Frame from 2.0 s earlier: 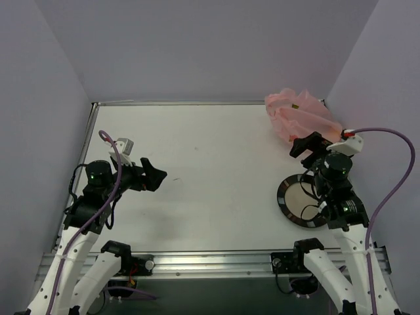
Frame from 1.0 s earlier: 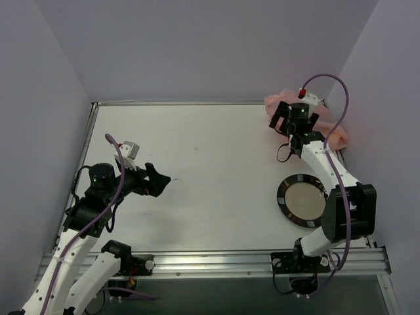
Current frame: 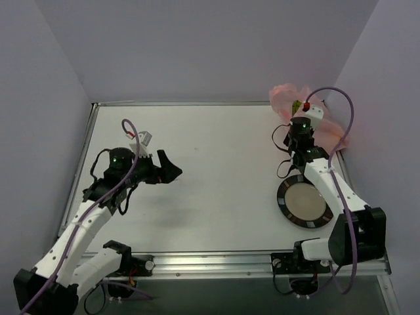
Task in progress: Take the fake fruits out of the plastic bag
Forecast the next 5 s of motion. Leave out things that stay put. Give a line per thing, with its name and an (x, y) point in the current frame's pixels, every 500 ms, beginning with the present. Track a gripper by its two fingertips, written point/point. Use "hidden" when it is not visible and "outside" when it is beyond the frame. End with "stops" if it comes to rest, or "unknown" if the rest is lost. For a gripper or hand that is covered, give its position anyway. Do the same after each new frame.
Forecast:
pink plastic bag: (306, 118) (289, 123) (290, 131) (271, 133) (275, 130) (280, 129) (281, 127) (276, 135) (279, 135) (273, 137) (271, 141)
green fake fruit: (297, 108) (287, 116) (282, 123) (267, 125) hidden hidden hidden hidden hidden (249, 138) hidden
dark red fake grapes: hidden hidden hidden hidden (264, 131) (268, 134) (271, 134) (272, 136) (270, 137) (268, 139) (268, 143)
robot's left gripper: (165, 171)/(182, 171) (229, 134)/(249, 139) (240, 109)/(258, 115) (232, 124)/(232, 124) (238, 145)/(238, 145) (251, 161)/(251, 161) (261, 158)/(261, 158) (251, 166)/(251, 166) (250, 159)/(250, 159) (234, 145)/(234, 145) (221, 151)/(232, 151)
robot's right gripper: (292, 134)/(292, 134) (281, 148)/(281, 148) (279, 155)/(279, 155) (282, 145)/(282, 145) (307, 93)/(307, 93) (319, 121)/(319, 121) (320, 110)/(320, 110) (314, 102)/(329, 115) (279, 125)/(279, 125) (279, 145)/(279, 145) (287, 153)/(287, 153)

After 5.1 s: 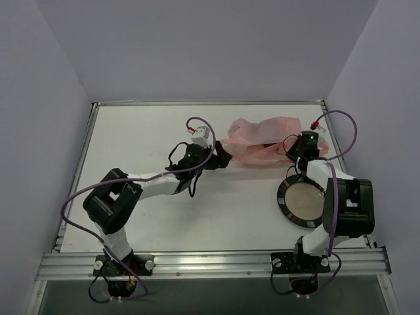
pink plastic bag: (270, 141) (272, 142) (270, 138) (268, 133) (261, 128) (261, 131) (259, 131) (261, 130) stops
dark red fake grapes: (268, 143) (271, 141) (269, 137) (267, 132) (266, 129) (266, 133) (266, 134) (266, 134) (266, 134) (269, 136) (267, 131)
robot's left gripper: (219, 156)/(232, 155) (225, 154)/(243, 162) (242, 144)/(261, 158) (237, 122)/(237, 122) (228, 116)/(228, 116) (215, 133)/(231, 135) (214, 113)/(234, 112) (233, 137)/(252, 135) (238, 127)/(240, 126) (234, 148)/(234, 148) (232, 147)/(232, 147)
robot's right gripper: (288, 152)/(288, 152) (287, 149)/(287, 149) (287, 148)/(287, 148) (292, 137)/(292, 137) (291, 125)/(291, 125) (287, 139)/(287, 139) (286, 140)/(286, 140) (287, 140)/(287, 140) (287, 140)/(287, 140) (276, 130)/(288, 138) (270, 120)/(270, 120)

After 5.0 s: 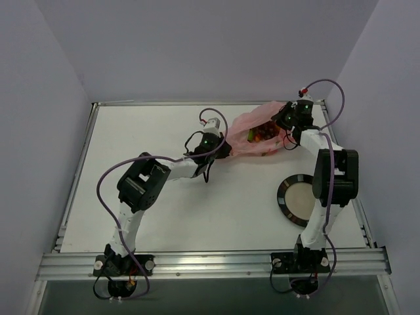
pink plastic bag: (262, 131) (262, 131) (262, 133) (261, 134) (261, 134) (261, 133) (259, 132) (257, 129) (254, 128) (253, 128) (255, 131)
robot's left gripper: (232, 147)/(232, 147) (234, 146)/(234, 146) (232, 143)/(240, 143) (234, 131)/(245, 133) (239, 140)/(245, 141) (240, 129)/(250, 132) (238, 137)/(238, 137) (233, 131)/(233, 131) (222, 136)/(222, 136) (219, 134)/(219, 134) (227, 130)/(227, 130)
robot's right gripper: (271, 117)/(271, 117) (263, 113)/(271, 117) (259, 130)/(261, 131) (258, 139)/(259, 139) (262, 137)/(262, 137) (260, 134)/(260, 134) (253, 134)/(257, 136) (243, 126)/(255, 129) (232, 125)/(247, 128) (231, 128)/(244, 130) (234, 129)/(247, 131)

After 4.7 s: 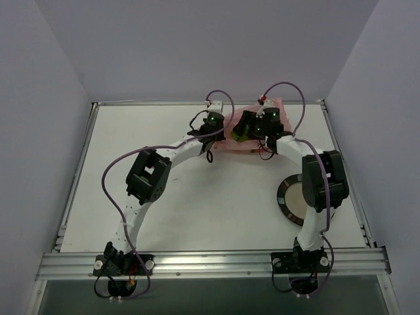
pink plastic bag: (253, 128) (256, 133) (257, 138) (255, 142) (252, 144) stops
green fake fruit: (241, 133) (247, 140) (251, 148) (250, 154) (249, 155) (248, 157) (250, 156) (276, 146) hidden (297, 189) (297, 188)
robot's left gripper: (221, 132)/(221, 132) (226, 131)/(226, 131) (225, 128)/(225, 128) (226, 140)/(226, 140) (226, 138)/(226, 138) (229, 142)/(229, 142) (232, 141)/(232, 141) (234, 135)/(234, 135) (222, 124)/(233, 127) (214, 131)/(232, 138) (217, 133)/(234, 141)
robot's right gripper: (234, 129)/(247, 131) (238, 132)/(250, 135) (246, 145)/(261, 148) (244, 150)/(262, 153) (242, 148)/(261, 151) (243, 151)/(253, 152) (246, 149)/(258, 150) (275, 145)/(288, 148) (296, 171)/(309, 180) (302, 181)/(312, 192) (298, 176)/(313, 191)

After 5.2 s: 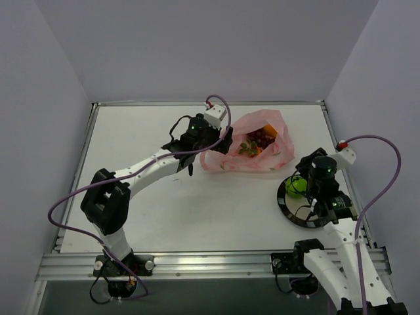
red-orange berry cluster with leaves: (250, 148) hidden (250, 148) hidden hidden hidden (251, 154) (282, 185) hidden hidden (311, 211)
robot's left gripper: (214, 132)/(232, 140) (210, 136)/(228, 144) (209, 137)/(224, 143) (211, 139)/(224, 143) (212, 140)/(221, 143) (215, 140)/(219, 142) (222, 139)/(223, 139) (226, 139)/(226, 139) stops
robot's right gripper: (301, 159)/(306, 163) (242, 162)/(248, 161) (243, 151)/(252, 150) (238, 149)/(246, 148) (243, 147)/(244, 147) (246, 146)/(246, 146) (251, 144)/(251, 144) (282, 179)/(282, 179) (294, 192)/(295, 193) (282, 181)/(283, 182) (255, 150)/(256, 150)

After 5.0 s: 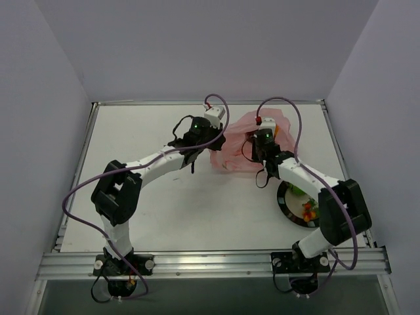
dark red fake grapes: (261, 138) hidden hidden hidden (249, 140) (255, 142) (262, 143) (315, 183) hidden (300, 205) (301, 206)
robot's left gripper: (226, 140)/(226, 140) (224, 134)/(224, 134) (225, 136)/(225, 136) (226, 135)/(226, 135) (227, 133)/(227, 133) (228, 131)/(228, 131) (226, 128)/(226, 128) (227, 124)/(227, 124) (228, 123)/(228, 123) (228, 123)/(228, 123) (230, 127)/(230, 127)
robot's right gripper: (255, 151)/(255, 151) (249, 137)/(263, 135) (244, 135)/(261, 131) (252, 133)/(252, 133) (248, 129)/(248, 129) (253, 131)/(253, 132) (273, 130)/(274, 130) (319, 174)/(319, 174) (314, 192)/(314, 192) (307, 191)/(310, 195) (293, 173)/(297, 176)

